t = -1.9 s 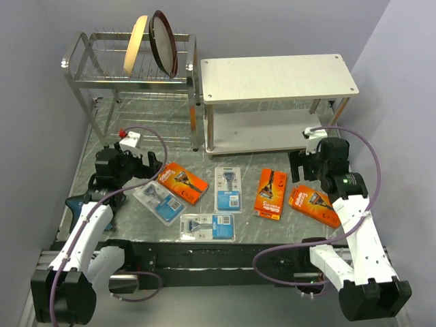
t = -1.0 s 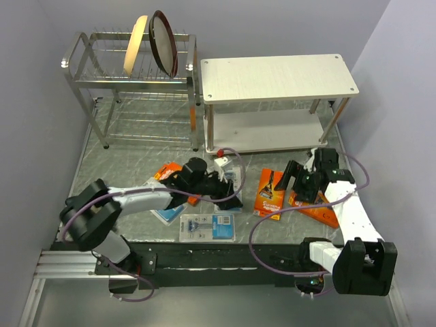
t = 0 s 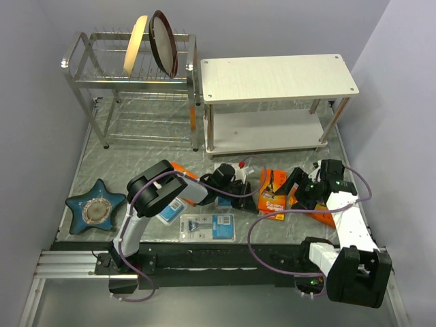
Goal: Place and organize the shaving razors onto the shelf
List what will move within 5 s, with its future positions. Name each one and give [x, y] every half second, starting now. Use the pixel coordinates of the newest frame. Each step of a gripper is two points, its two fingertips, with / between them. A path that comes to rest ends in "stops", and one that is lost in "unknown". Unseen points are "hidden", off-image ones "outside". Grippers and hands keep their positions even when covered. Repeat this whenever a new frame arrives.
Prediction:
orange razor box: [272, 194] [268, 183] [270, 185] [270, 185] [271, 185] [272, 185] [272, 184] [270, 183] [265, 184] stops
robot's left gripper: [258, 212]/[258, 212] [249, 193]/[249, 193] [250, 194]/[253, 193] [249, 195]/[253, 194] [249, 195]/[255, 192] [252, 198]/[255, 197] [255, 199]/[258, 198] [258, 202]/[258, 202] [255, 205]/[255, 205] [252, 207]/[255, 206] [256, 208]/[259, 206]
robot's right gripper: [276, 193]/[291, 206] [274, 194]/[288, 208] [269, 189]/[278, 206] [270, 187]/[279, 205] [271, 187]/[278, 204] [271, 187]/[279, 204] [272, 187]/[280, 204] [274, 183]/[280, 201] [273, 185]/[280, 202] [272, 188]/[277, 202] [272, 195]/[276, 204]

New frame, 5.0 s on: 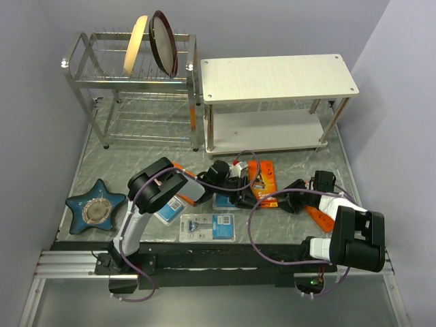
orange razor box: [263, 184] [263, 182] [262, 181] [263, 182] [264, 182] [259, 178] [255, 171] [243, 150] [232, 134] [230, 129] [228, 131]
robot's left gripper: [257, 208]/[260, 206] [246, 203]/[255, 200] [249, 204]/[254, 203] [254, 205]/[255, 204] [256, 202]/[256, 202] [255, 202]/[255, 202] [233, 200]/[242, 203] [205, 195]/[215, 202] [195, 197]/[207, 205] [191, 194]/[204, 201] [185, 189]/[200, 195]
robot's right gripper: [272, 195]/[276, 204] [272, 197]/[274, 202] [273, 197]/[274, 200] [274, 198]/[275, 201] [271, 189]/[276, 204] [268, 186]/[269, 189] [267, 182]/[269, 185] [255, 156]/[257, 159] [242, 140]/[244, 144] [239, 135]/[240, 139] [235, 135]/[241, 145]

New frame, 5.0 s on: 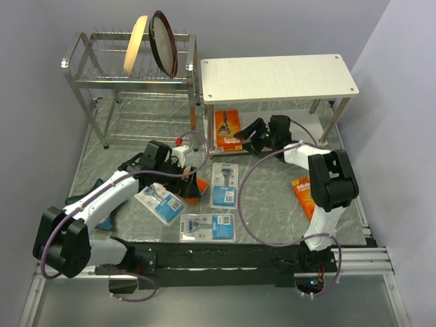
orange razor box: [183, 183] [183, 183] [183, 183] [183, 183] [186, 185] [189, 183] [190, 179] [203, 190] [211, 196] stops
robot's left gripper: [185, 189]/[200, 196] [156, 173]/[177, 176] [149, 173]/[162, 172] [153, 176]/[161, 175] [160, 175]/[164, 174] [164, 176]/[164, 176] [171, 173]/[171, 173] [192, 182]/[192, 182] [199, 181]/[199, 181] stops
robot's right gripper: [235, 135]/[241, 145] [245, 157]/[256, 161] [225, 176]/[236, 172] [226, 176]/[236, 171] [224, 177]/[235, 173] [225, 181]/[236, 177] [222, 184]/[231, 177] [226, 172]/[230, 153] [224, 194]/[220, 174] [218, 191]/[216, 173] [215, 188]/[214, 176]

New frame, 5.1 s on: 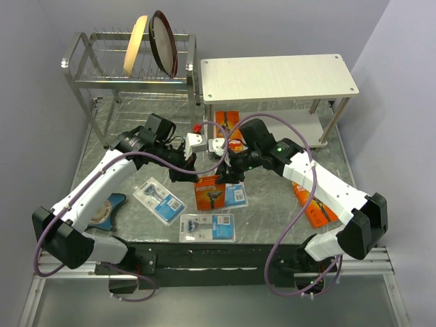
orange razor box: [210, 193] [227, 185] [252, 172] [274, 164] [276, 167] [279, 169] [281, 170] [280, 172] [259, 180] stops
blue razor blister pack: [232, 185] [237, 185] [247, 180] [253, 177] stops
robot's left gripper: [199, 181]/[199, 181] [194, 173]/[203, 192] [208, 178]/[222, 188] [242, 183]/[256, 178] [259, 183]/[267, 170] [262, 189]/[269, 171] [264, 189]/[270, 173] [264, 178]/[267, 172] [245, 180]/[248, 176] [245, 178]/[248, 175] [246, 176]/[249, 175]
robot's right gripper: [214, 183]/[214, 179] [220, 179]/[220, 179] [269, 162]/[269, 162] [293, 160]/[293, 160] [296, 165]/[296, 165] [299, 169]/[299, 169] [300, 171]/[300, 171] [298, 178]/[298, 178] [279, 180]/[287, 191] [274, 183]/[280, 192] [270, 187]/[276, 192]

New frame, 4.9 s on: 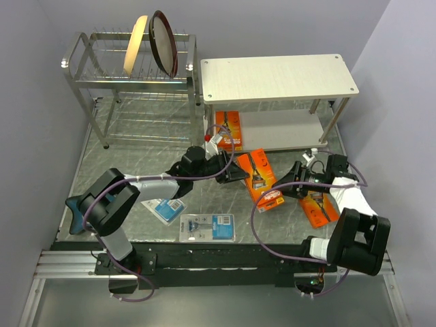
orange razor box: [261, 179] [259, 180] [265, 146] [264, 128] [264, 123] [264, 125] [266, 129] stops
robot's left gripper: [246, 176]/[249, 175] [241, 177]/[249, 172] [215, 193]/[225, 199] [212, 200]/[221, 209] [211, 201]/[220, 211] [210, 203]/[220, 212] [210, 203]/[220, 211] [211, 199]/[221, 208] [216, 188]/[227, 200] [229, 177]/[238, 196] [233, 168]/[242, 185]
robot's right gripper: [272, 186]/[279, 191] [265, 189]/[266, 191] [271, 154]/[272, 156] [268, 130]/[269, 132] [269, 129]/[271, 131] [269, 133]/[271, 135] [271, 133]/[277, 138] [279, 139]/[289, 144] [295, 179]/[315, 177] [310, 195]/[331, 190] [308, 198]/[327, 193]

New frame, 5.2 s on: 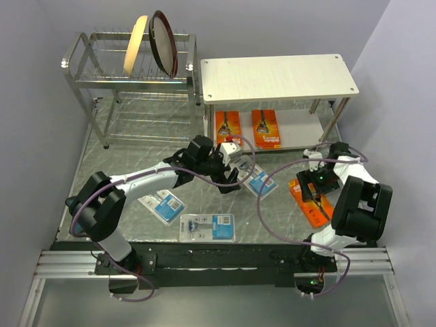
orange razor box: [312, 202] [297, 202] [292, 202] [292, 202] [292, 202] [292, 202] [292, 202] [292, 203] [273, 192] [272, 192] [277, 194]
blue razor blister pack: [253, 177] [250, 177] [248, 177] [244, 180] [233, 185] [217, 191] stops
robot's left gripper: [231, 170]/[240, 187] [223, 173]/[233, 187] [249, 174]/[258, 185] [253, 173]/[267, 179] [227, 187]/[243, 193] [258, 170]/[263, 174] [263, 186]/[268, 188] [267, 190]/[268, 191] [247, 186]/[247, 186] [242, 172]/[242, 172] [255, 201]/[255, 201]
robot's right gripper: [303, 200]/[321, 193] [287, 206]/[292, 188] [292, 188]/[302, 167] [289, 188]/[306, 170] [285, 183]/[302, 166] [284, 179]/[304, 167] [285, 179]/[306, 169] [288, 180]/[309, 171] [278, 174]/[297, 170] [263, 178]/[277, 188] [272, 189]/[281, 208]

